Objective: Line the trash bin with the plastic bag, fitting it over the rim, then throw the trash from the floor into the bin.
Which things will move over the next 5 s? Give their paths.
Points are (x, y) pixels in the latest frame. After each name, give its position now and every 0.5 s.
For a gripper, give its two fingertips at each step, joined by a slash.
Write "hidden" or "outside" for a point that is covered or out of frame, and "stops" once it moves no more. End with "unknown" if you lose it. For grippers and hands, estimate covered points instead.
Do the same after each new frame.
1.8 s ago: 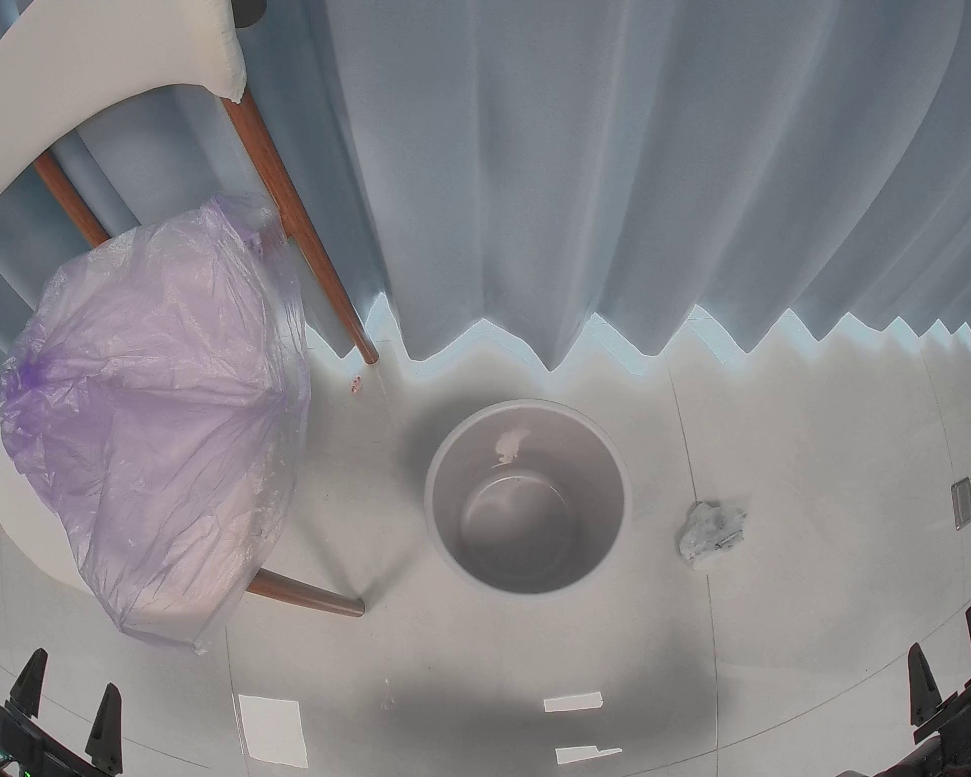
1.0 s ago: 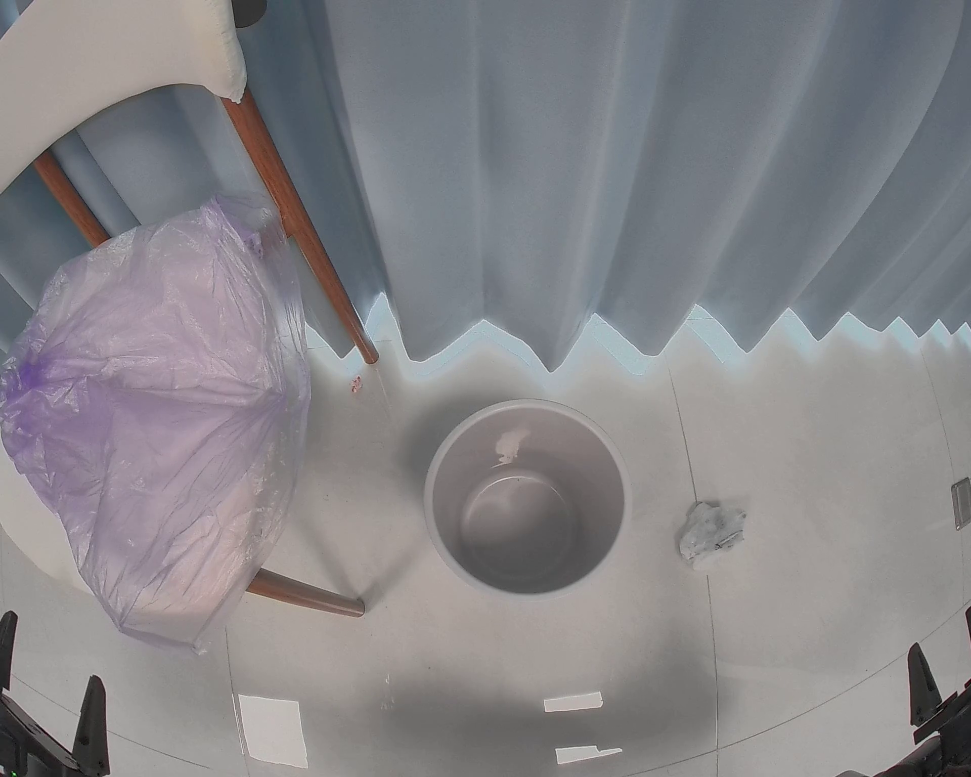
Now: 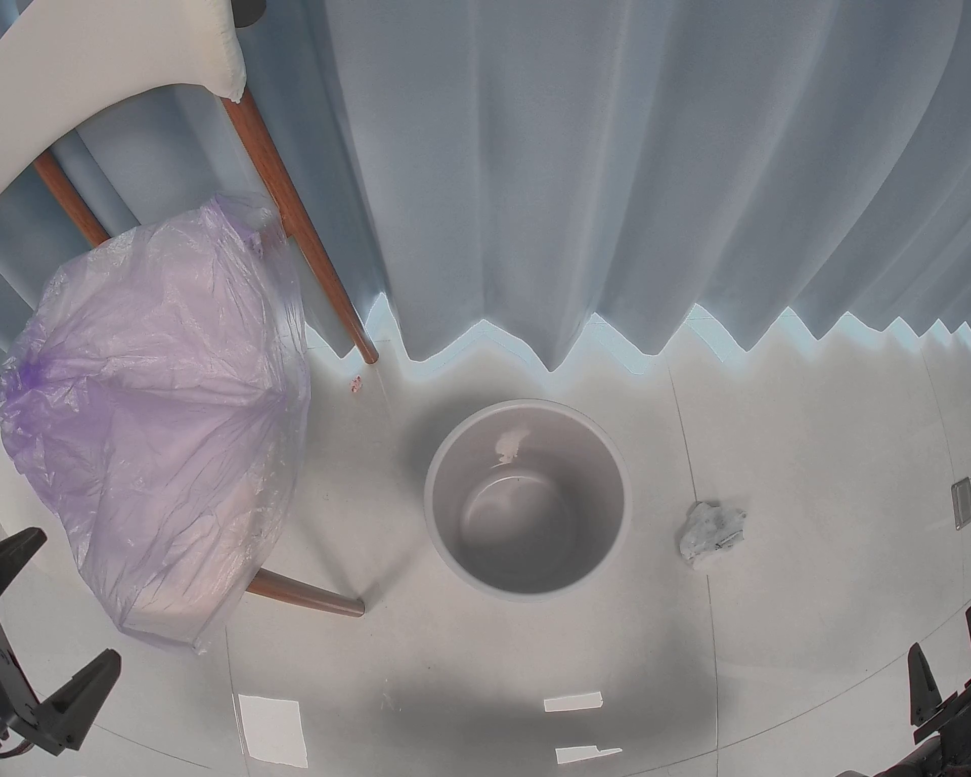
robot's left gripper: (43, 532)/(111, 651) (101, 504)/(165, 636) (152, 490)/(221, 651) (205, 501)/(273, 659) (234, 523)/(307, 673) (223, 457)/(321, 590) (192, 457)/(304, 560) (189, 411)/(299, 512) (207, 387)/(313, 482) (206, 394)/(301, 474) (245, 424)/(280, 456)

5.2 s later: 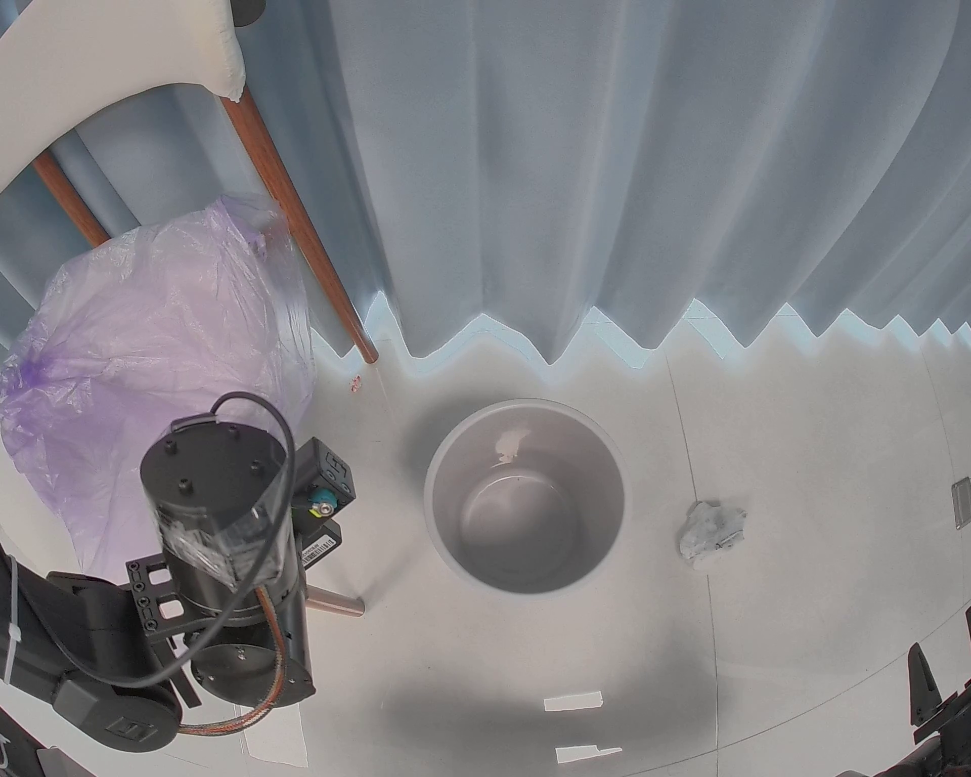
purple plastic bag: (168, 414) (169, 415) (177, 422) (197, 424) (221, 421) (245, 418) (343, 432) (420, 562) (451, 616) (469, 625) (486, 634)
robot's left gripper: (263, 440)/(268, 445) (248, 474)/(253, 479) (272, 509)/(276, 515) (293, 562)/(297, 568) (306, 568)/(308, 573) (311, 349)/(312, 351) (447, 617)/(448, 626) outside outside outside (429, 650)/(429, 660)

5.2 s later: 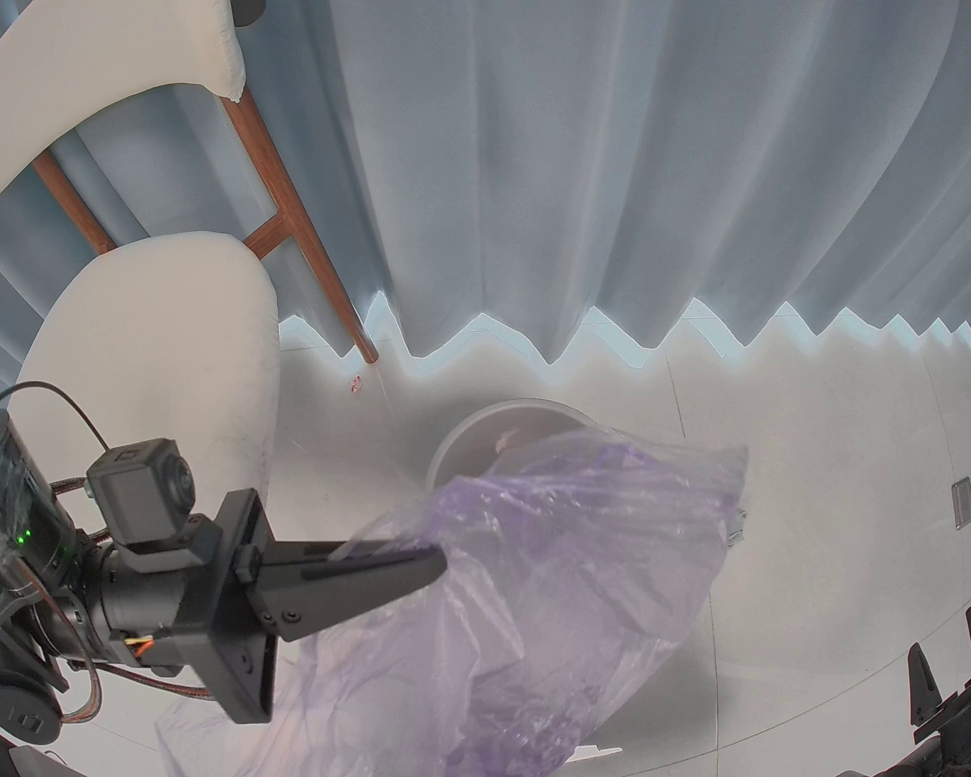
purple plastic bag: (493, 637) (489, 543) (478, 500) (473, 458) (459, 414) (452, 436) (457, 467) (453, 474) (451, 474) (448, 474) (459, 485)
robot's left gripper: (437, 553)/(439, 560) (447, 437)/(450, 441) (458, 393)/(461, 396) (458, 324)/(462, 327) (432, 323)/(436, 325) (458, 422)/(462, 425) (489, 466)/(493, 469) (477, 464)/(480, 467) (473, 462)/(477, 465) (462, 455)/(466, 458) (474, 499)/(478, 503)

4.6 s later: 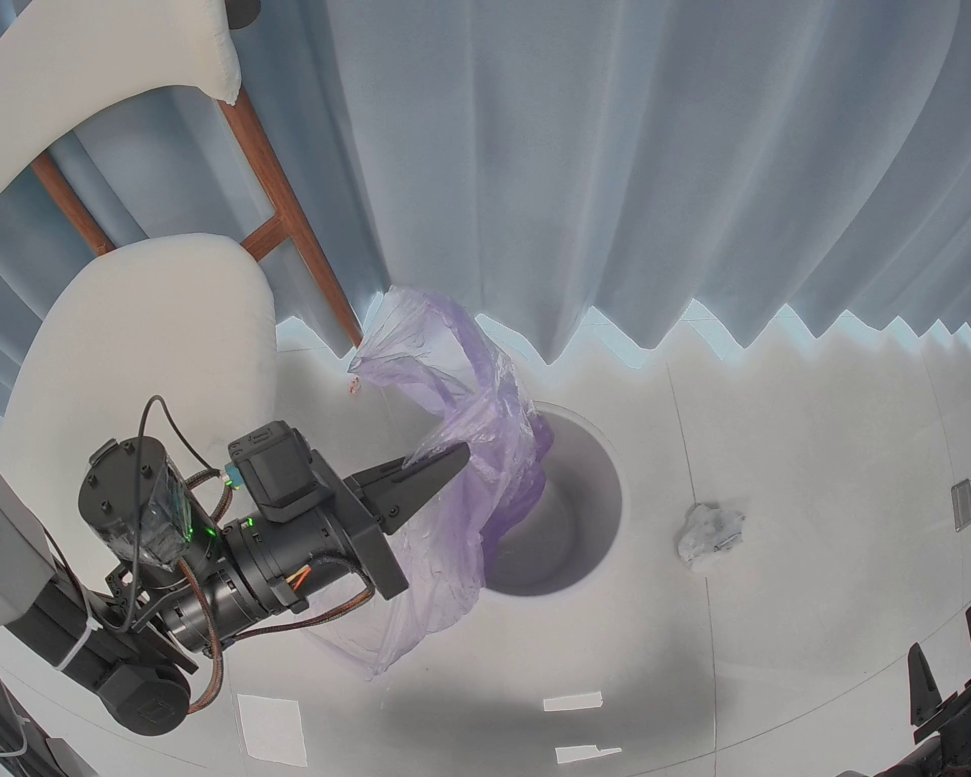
purple plastic bag: (448, 474) (462, 488) (470, 496) (471, 496) (469, 494) (467, 492) (470, 495) (489, 517) (523, 535) (534, 547) (537, 552)
robot's left gripper: (458, 449)/(462, 452) (484, 523)/(489, 527) (491, 549)/(495, 553) (484, 557)/(488, 561) (487, 551)/(491, 555) (473, 535)/(477, 539) (458, 550)/(462, 554) (486, 611)/(490, 614) (492, 635)/(496, 639) (498, 659)/(501, 664) (498, 658)/(501, 662)
robot's right gripper: (916, 648)/(968, 615) (916, 648)/(968, 615) (915, 649)/(967, 616) (913, 651)/(967, 614) outside (918, 543)/(923, 548) (789, 543)/(811, 538) (703, 554)/(734, 536) (627, 515)/(673, 515) (589, 558)/(650, 552) (589, 520)/(649, 520)

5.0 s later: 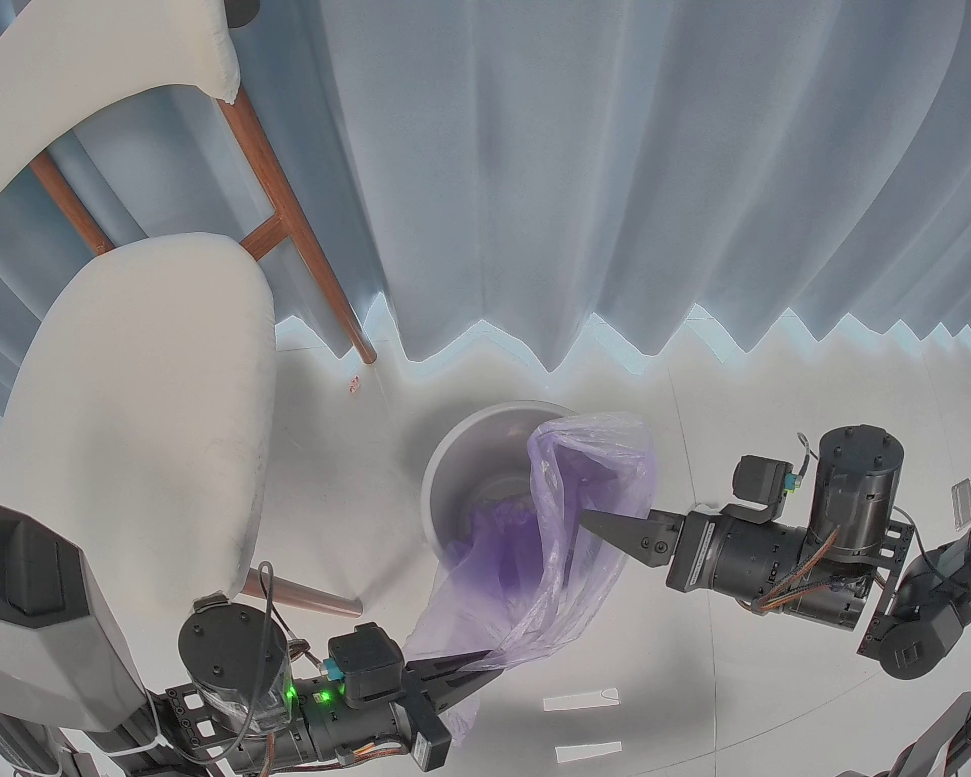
purple plastic bag: (537, 552) (539, 554) (532, 566) (532, 565) (529, 551) (526, 542) (536, 530) (549, 516) (547, 521) (544, 525) (533, 524)
robot's left gripper: (498, 658)/(501, 662) (497, 655)/(500, 659) (495, 653)/(499, 657) (501, 637)/(505, 640) (495, 622)/(499, 625) (462, 592)/(540, 659) (420, 544)/(503, 596) (403, 555)/(485, 603) (402, 557)/(484, 600) (404, 555)/(485, 595) (447, 567)/(451, 569)
robot's right gripper: (589, 520)/(649, 520) (616, 527)/(634, 527) (598, 561)/(602, 561) (596, 570)/(600, 569) (599, 543)/(603, 542) (597, 517)/(601, 517) (628, 475)/(631, 475) (667, 429)/(670, 430) (657, 450)/(660, 450) (643, 468)/(646, 468) (623, 467)/(626, 467)

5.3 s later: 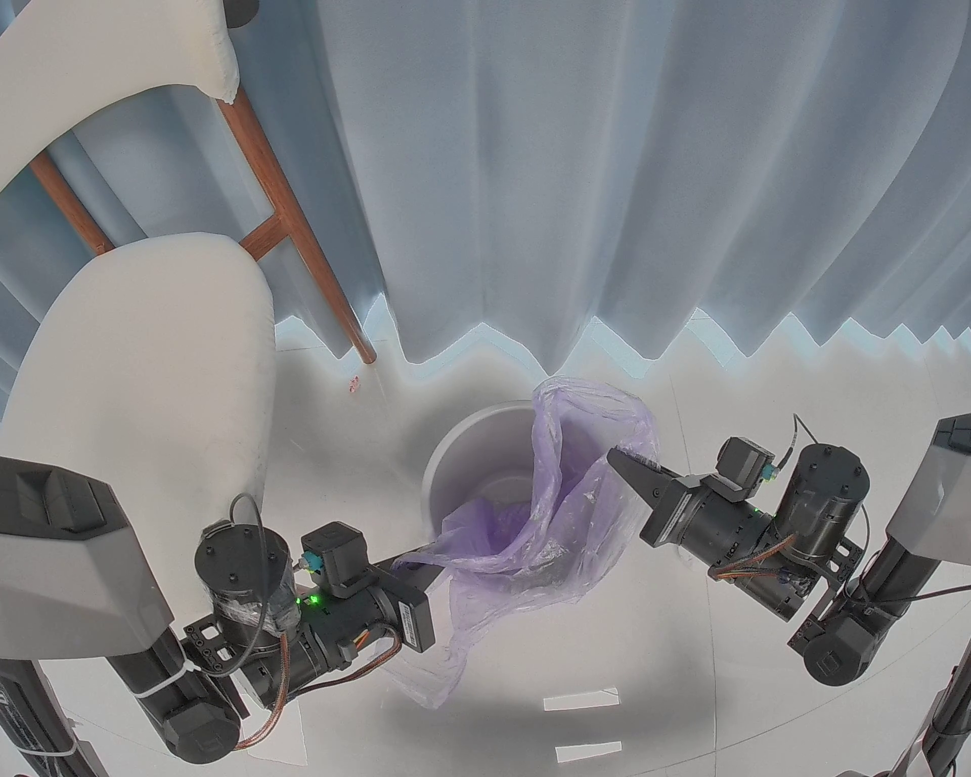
purple plastic bag: (526, 524) (518, 507) (516, 497) (522, 491) (525, 491) (524, 487) (518, 482) (510, 476) (509, 473) (517, 490) (504, 514)
grey trash bin: (523, 501) (523, 501) (523, 501) (523, 501) (523, 501) (523, 501) (523, 501) (523, 501) (524, 501) (523, 511) (511, 543)
robot's left gripper: (445, 547)/(449, 549) (454, 525)/(458, 526) (453, 501)/(457, 502) (444, 496)/(448, 496) (441, 493)/(445, 494) (438, 489)/(442, 490) (425, 480)/(429, 481) (411, 469)/(415, 469) (420, 474)/(424, 474) (424, 477)/(428, 477) (433, 506)/(436, 507)
robot's right gripper: (614, 458)/(617, 458) (590, 415)/(594, 416) (576, 391)/(582, 393) (607, 366)/(661, 388) (741, 424)/(781, 447) (716, 493)/(763, 501) (645, 541)/(699, 536) (596, 554)/(654, 560) (573, 531)/(634, 541) (593, 541)/(611, 544) (603, 565)/(612, 566)

